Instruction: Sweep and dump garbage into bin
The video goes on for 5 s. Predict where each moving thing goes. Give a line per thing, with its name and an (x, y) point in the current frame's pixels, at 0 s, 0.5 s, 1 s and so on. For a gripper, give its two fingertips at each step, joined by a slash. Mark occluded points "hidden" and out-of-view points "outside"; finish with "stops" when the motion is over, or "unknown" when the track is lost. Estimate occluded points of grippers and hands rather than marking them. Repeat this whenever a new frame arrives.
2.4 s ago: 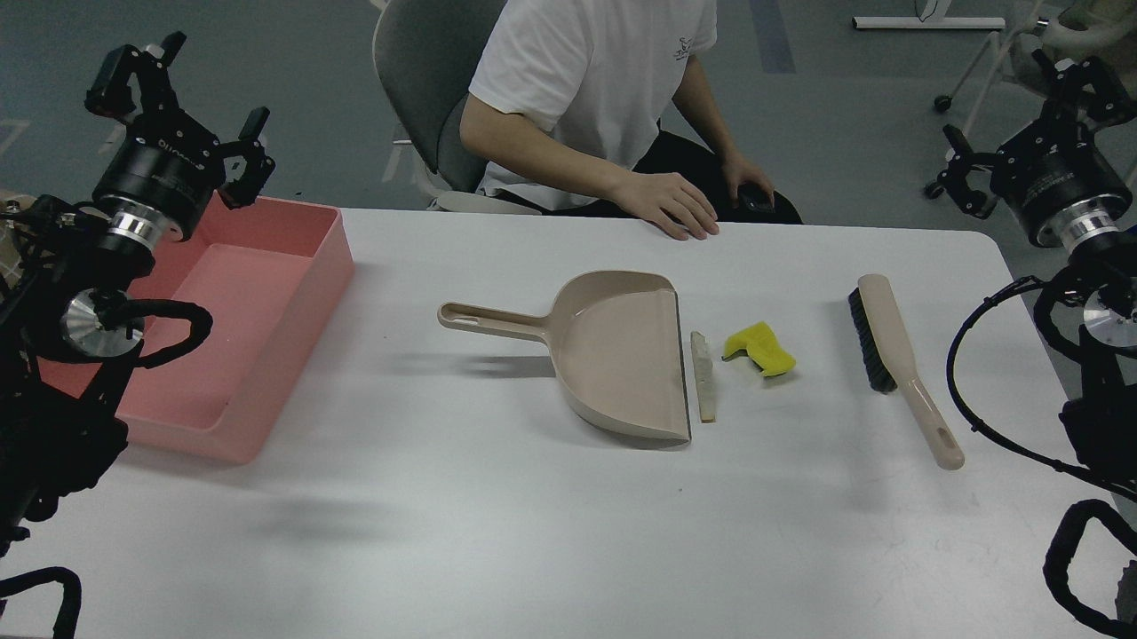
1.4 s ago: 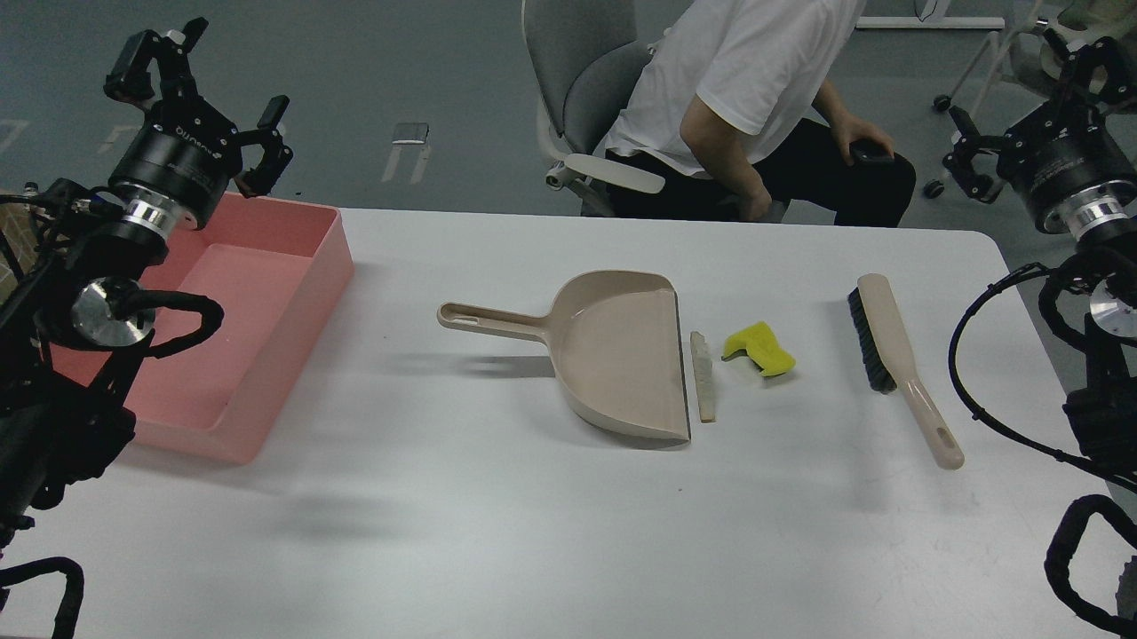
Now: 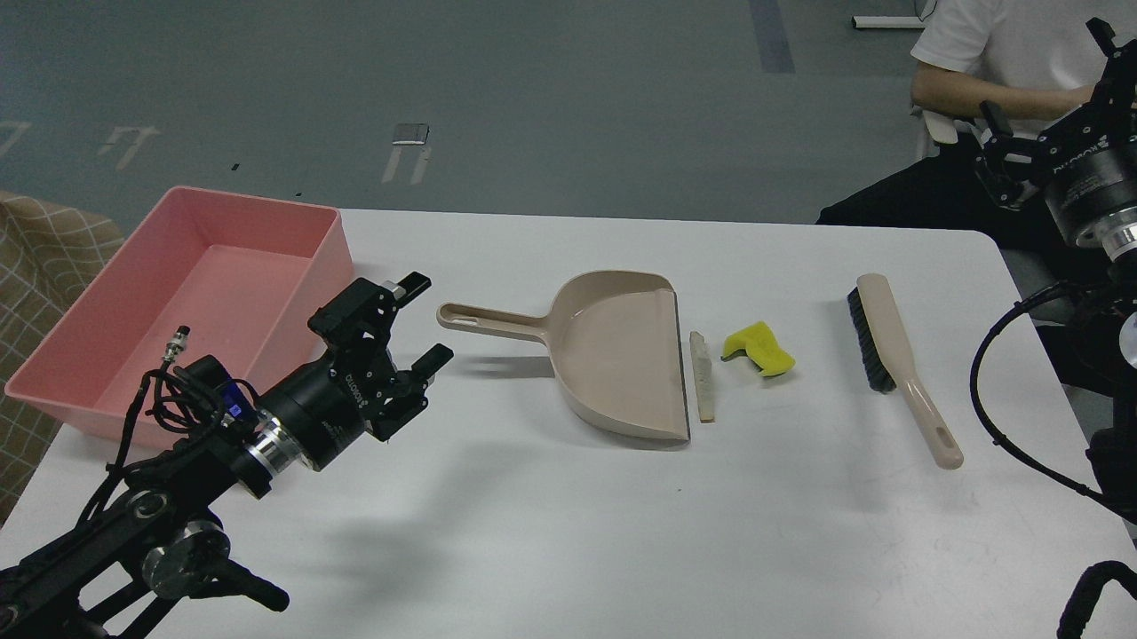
beige dustpan: (600, 350) (600, 350) (600, 350) (600, 350) (600, 350) (602, 350) (614, 333) (628, 330) (622, 335) (608, 328) (598, 326)
yellow sponge piece: (759, 350) (759, 350) (759, 350) (759, 350) (759, 350) (759, 350) (766, 350) (777, 350) stops
triangular bread slice: (704, 376) (704, 376) (704, 376) (704, 376) (704, 376) (704, 376) (721, 368) (741, 368) stops
robot's left gripper: (425, 287)/(444, 350) (434, 306)/(446, 363) (430, 287)/(441, 341) (453, 274)/(464, 328) (459, 275)/(468, 316) (474, 286)/(479, 316) (480, 292)/(482, 308) (492, 295)/(493, 298) (488, 291)/(488, 294) (475, 282)/(475, 284) (470, 284)/(470, 284)
robot's right gripper: (1098, 21)/(996, 95) (1110, 31)/(1008, 105) (1112, 32)/(1009, 105) (1123, 31)/(1019, 105) (1122, 32)/(1018, 105) (1123, 30)/(1018, 104) (1134, 33)/(1028, 106) outside/(1040, 104) outside (1027, 292)/(1089, 329) (922, 373)/(990, 386)

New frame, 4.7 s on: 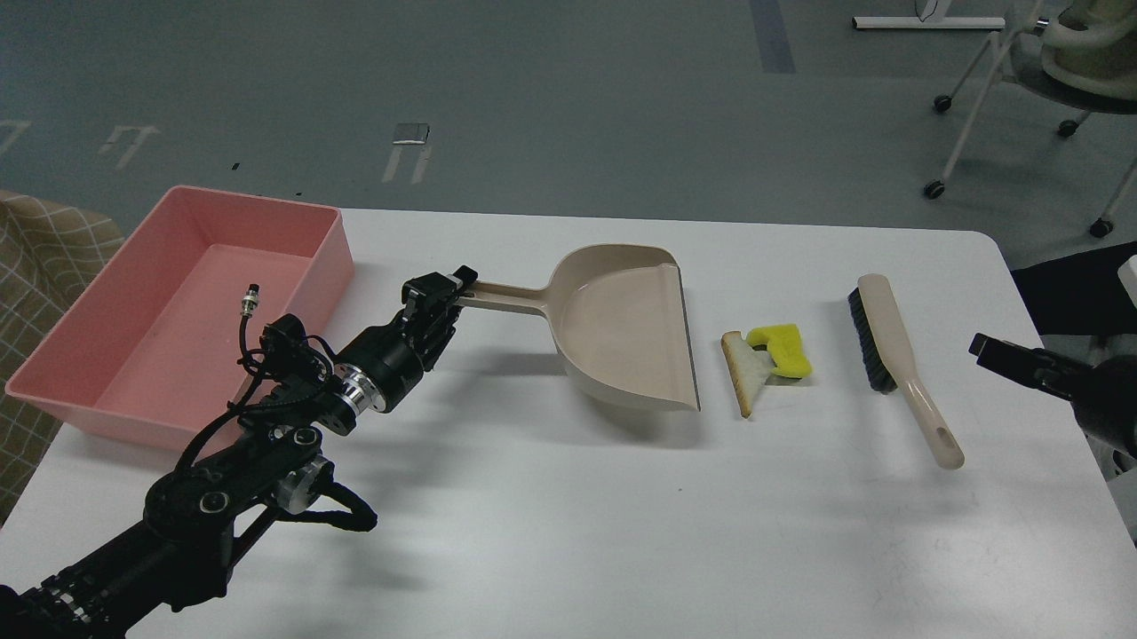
beige dustpan: (602, 323) (595, 328) (604, 342) (600, 339) (600, 341) (601, 342) (606, 351) (610, 334) (586, 242) (341, 91) (101, 168)
beige hand brush with black bristles: (897, 360) (897, 360) (897, 360) (895, 360) (881, 360) (828, 358) (729, 353) (715, 270) (891, 304) (914, 333) (920, 341)
yellow sponge piece: (782, 350) (782, 350) (782, 350) (782, 350) (782, 350) (770, 350) (670, 348) (602, 325) (575, 241) (328, 102) (95, 189)
triangular bread slice: (746, 373) (746, 373) (746, 373) (746, 373) (746, 373) (737, 374) (668, 380) (645, 372) (632, 281) (393, 121) (147, 213)
robot's left gripper: (470, 280)/(470, 280) (468, 286)/(468, 286) (477, 298)/(477, 298) (474, 294)/(474, 294) (474, 295)/(474, 295) (477, 297)/(477, 297) (481, 303)/(481, 303) (481, 293)/(481, 293) (468, 222)/(468, 222) (105, 108)/(105, 108) outside
robot's right gripper: (973, 343)/(1043, 365) (905, 390)/(969, 398) (891, 395)/(947, 400) (884, 408)/(915, 410) (894, 412)/(894, 412) (848, 410)/(848, 410) (712, 409)/(712, 409) (731, 303)/(731, 303) (906, 362)/(906, 362) (920, 383)/(920, 383) (921, 389)/(921, 389)

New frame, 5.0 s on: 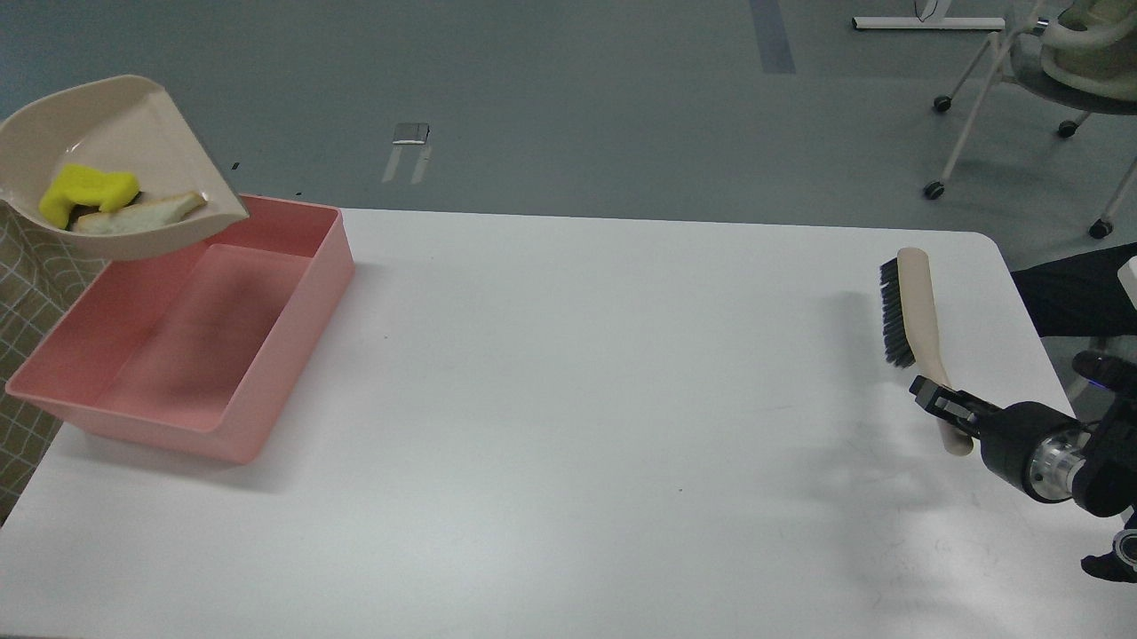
beige dustpan: (92, 170) (119, 234) (155, 261) (132, 248) (140, 167) (403, 179) (597, 266) (608, 311) (622, 340) (626, 354) (627, 357)
beige hand brush with black bristles: (920, 341) (927, 318) (927, 309) (928, 308) (936, 299) (965, 305) (971, 338) (939, 357) (926, 371) (929, 372) (929, 382)
yellow sponge piece: (87, 192) (112, 245) (220, 281) (283, 306) (287, 295) (284, 299) hidden hidden (277, 300) stops
triangular bread slice: (139, 217) (147, 289) (183, 318) (218, 328) (277, 316) (273, 319) hidden hidden (270, 318) stops
robot's left gripper: outside outside outside outside outside (196, 67)/(196, 67) (481, 239)/(481, 239) (463, 281)/(463, 281) (498, 292)/(498, 297) (494, 284)/(492, 327) (470, 266)/(468, 315)
robot's right gripper: (921, 388)/(921, 388) (924, 367)/(924, 367) (925, 357)/(925, 357) (923, 357)/(923, 357) (928, 348)/(928, 348) (966, 320)/(966, 320) (985, 391)/(985, 391) (926, 416)/(926, 416) (939, 423)/(939, 423) (932, 421)/(950, 426) (929, 416)/(957, 423)

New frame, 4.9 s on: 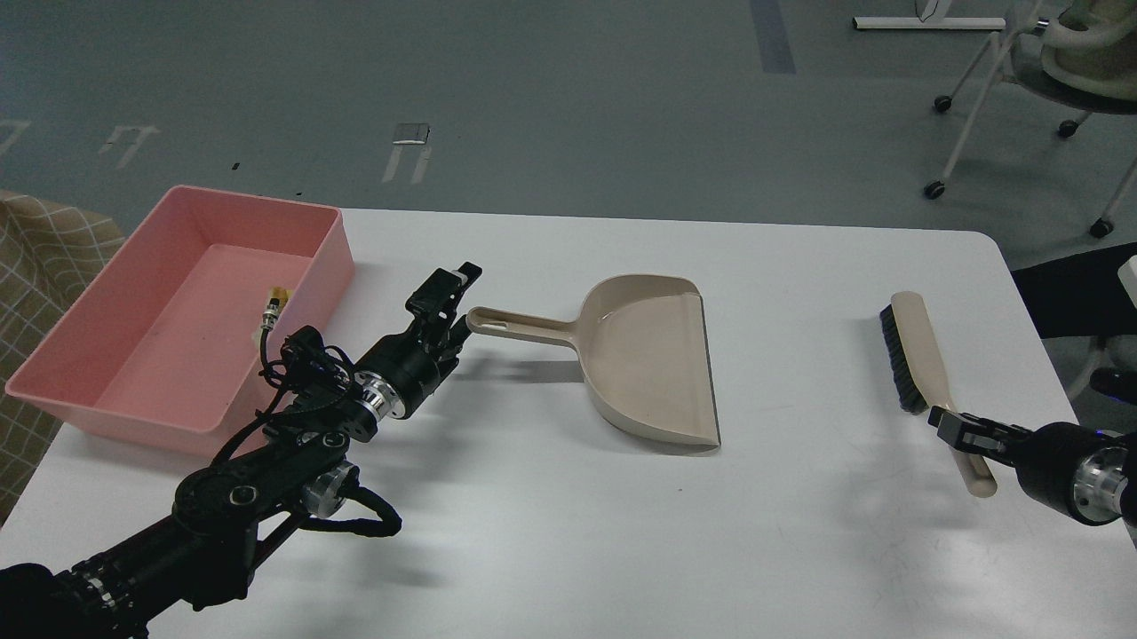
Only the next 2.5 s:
robot's left gripper: (474, 271)/(473, 319) (423, 232)/(427, 285) (366, 142)/(387, 201) (248, 28)/(309, 98) (228, 27)/(303, 94) (242, 39)/(317, 103)
robot's right gripper: (928, 416)/(957, 423) (946, 359)/(1002, 375) (1034, 197)/(1072, 245) (1017, 48)/(992, 125) (1021, 5)/(944, 90) (1003, 12)/(926, 95)

